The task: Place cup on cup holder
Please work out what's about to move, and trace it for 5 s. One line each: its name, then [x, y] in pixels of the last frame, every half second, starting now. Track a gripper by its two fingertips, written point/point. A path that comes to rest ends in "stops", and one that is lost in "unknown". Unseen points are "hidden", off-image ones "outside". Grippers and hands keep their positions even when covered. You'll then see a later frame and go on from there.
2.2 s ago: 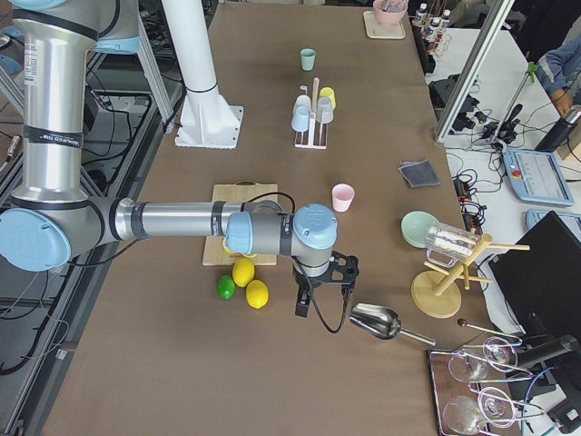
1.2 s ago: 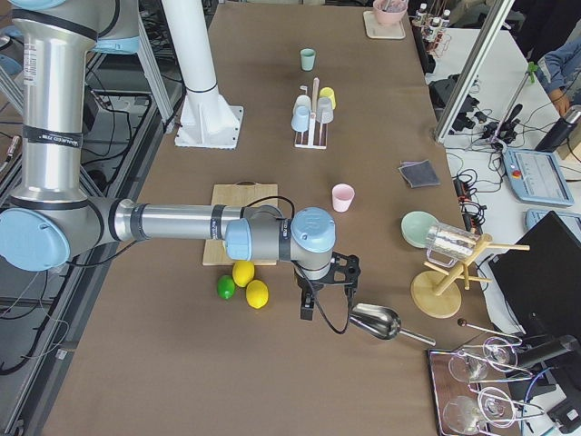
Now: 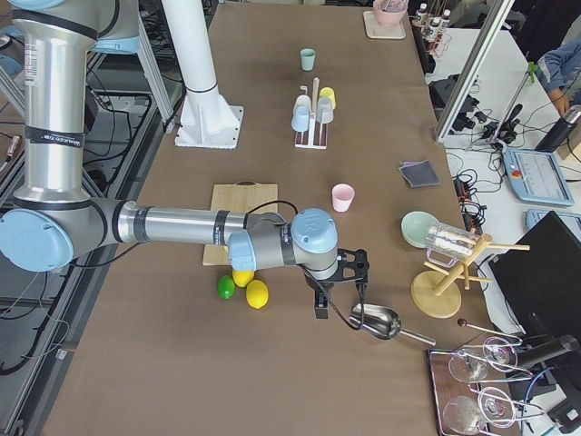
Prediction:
robot's left gripper: outside outside outside outside outside outside outside outside outside outside [343, 2]/[339, 11]
robot's right gripper: [326, 279]/[325, 311] [326, 278]/[325, 311] [328, 275]/[328, 308] [330, 269]/[331, 302] [332, 265]/[333, 297] [331, 263]/[333, 294] [332, 261]/[334, 292] [339, 250]/[344, 279] [353, 234]/[360, 260] [363, 213]/[373, 235] [357, 206]/[370, 227]

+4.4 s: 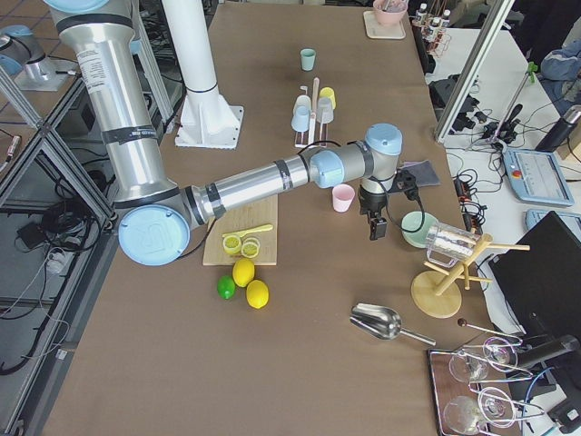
robot's left gripper: outside outside/[336, 7] [352, 12]/[349, 21] [352, 30]/[348, 39] [345, 44]/[341, 54] [334, 48]/[331, 59] [322, 51]/[318, 62] [317, 55]/[313, 66] [315, 57]/[312, 67] stops
robot's right gripper: [363, 215]/[373, 238] [358, 207]/[371, 228] [354, 199]/[370, 218] [353, 189]/[371, 206] [352, 178]/[372, 192] [354, 172]/[375, 184] [355, 169]/[378, 178] [354, 172]/[377, 180] [347, 178]/[370, 185] [340, 181]/[363, 186] [335, 186]/[357, 190]

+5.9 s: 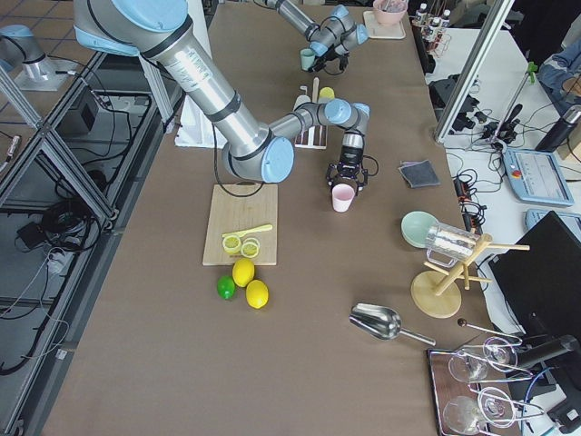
mint green cup: [308, 59] [308, 59] [308, 59] [308, 59] [308, 59] [307, 59] [306, 58] [306, 56] [305, 50] [309, 40] [316, 28]
robot's left gripper: [311, 60]/[308, 71] [309, 59]/[307, 69] [309, 59]/[306, 69] [308, 60]/[305, 70] [307, 61]/[305, 70] [307, 60]/[304, 70] [306, 60]/[303, 70] [302, 59]/[301, 67] [302, 54]/[300, 62] [305, 40]/[302, 48] [317, 25]/[312, 32]
robot's right gripper: [332, 193]/[355, 197] [330, 197]/[353, 201] [330, 201]/[353, 205] [331, 202]/[354, 206] [330, 204]/[353, 208] [330, 204]/[353, 208] [330, 205]/[354, 209] [331, 207]/[354, 211] [330, 210]/[353, 214] [332, 211]/[350, 214] [335, 211]/[352, 214]

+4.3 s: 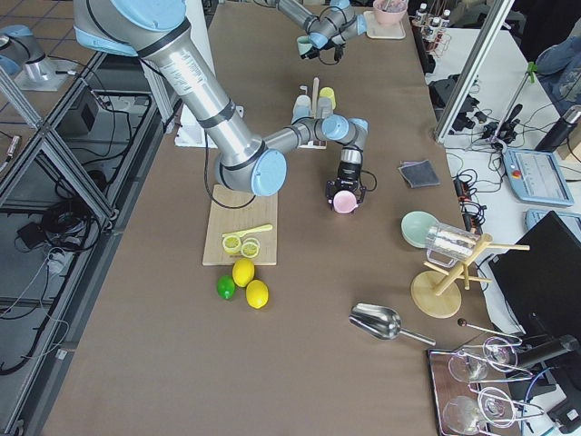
pink cup: [344, 202] [347, 202] [350, 202] [358, 201] [367, 200] [374, 203] [371, 201] [366, 198] [362, 195] [362, 190] [363, 185]
mint green cup: [305, 46] [313, 34] [321, 21] [330, 22] [340, 27] [339, 27] [336, 29] [333, 30] [329, 35] [321, 45] [314, 54]
robot's left gripper: [303, 49]/[301, 56] [311, 30]/[307, 37] [324, 23]/[318, 31] [334, 22]/[327, 30] [348, 31]/[340, 38] [350, 33]/[342, 38] [342, 35]/[332, 37] [342, 40]/[330, 42] [343, 36]/[331, 37] [333, 50]/[321, 52] [326, 55]/[314, 59]
robot's right gripper: [331, 210]/[352, 214] [333, 211]/[350, 214] [337, 211]/[355, 214] [349, 210]/[367, 212] [358, 208]/[376, 211] [366, 207]/[384, 214] [360, 201]/[377, 210] [361, 187]/[377, 200] [357, 189]/[372, 202] [354, 183]/[369, 195] [357, 178]/[374, 187]

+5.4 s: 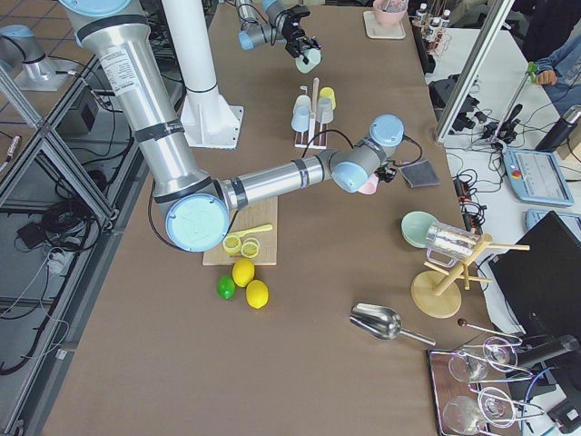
pink cup: [367, 181] [369, 168] hidden hidden hidden hidden hidden hidden hidden hidden hidden
mint green cup: [309, 60] [302, 69] [302, 73] [303, 74] [305, 76] [305, 77] [305, 79] [304, 82] [303, 89] [301, 94] [301, 94]
robot's left gripper: [321, 61]/[309, 64] [314, 71]/[302, 74] [314, 74]/[302, 78] [316, 72]/[304, 77] [317, 73]/[305, 78] [317, 76]/[306, 82] [317, 78]/[306, 83] [318, 78]/[305, 84] [318, 75]/[302, 83] [320, 73]/[303, 80] [325, 62]/[308, 70]
robot's right gripper: [360, 171]/[378, 180] [363, 153]/[380, 161] [361, 133]/[378, 142] [348, 109]/[363, 119] [340, 84]/[354, 95] [341, 71]/[356, 80] [333, 76]/[350, 80] [327, 88]/[344, 89] [326, 90]/[342, 91] [323, 93]/[339, 94] [322, 97]/[337, 98]

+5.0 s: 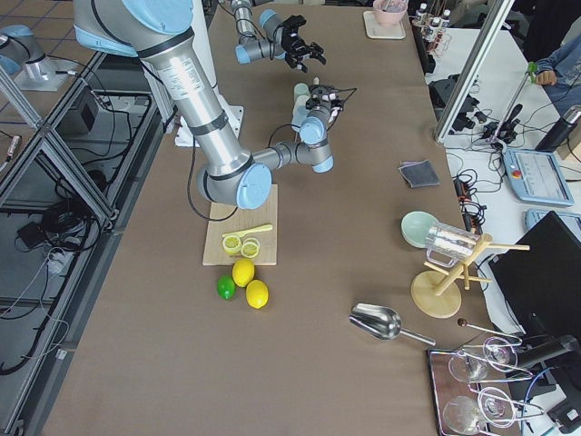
robot's left gripper: [325, 64]/[308, 72] [333, 50]/[316, 58] [357, 37]/[343, 43] [359, 23]/[350, 28] [353, 23]/[348, 31] [343, 14]/[342, 24] [333, 0]/[332, 11] outside/[317, 7] outside/[312, 2] outside outside
robot's right gripper: [322, 96]/[337, 97] [320, 99]/[336, 100] [318, 98]/[336, 100] [318, 97]/[339, 100] [334, 99]/[356, 105] [355, 126]/[375, 137] [381, 166]/[395, 184] [406, 194]/[415, 215] [393, 195]/[396, 218] [383, 196]/[380, 219] [362, 241]/[355, 266]

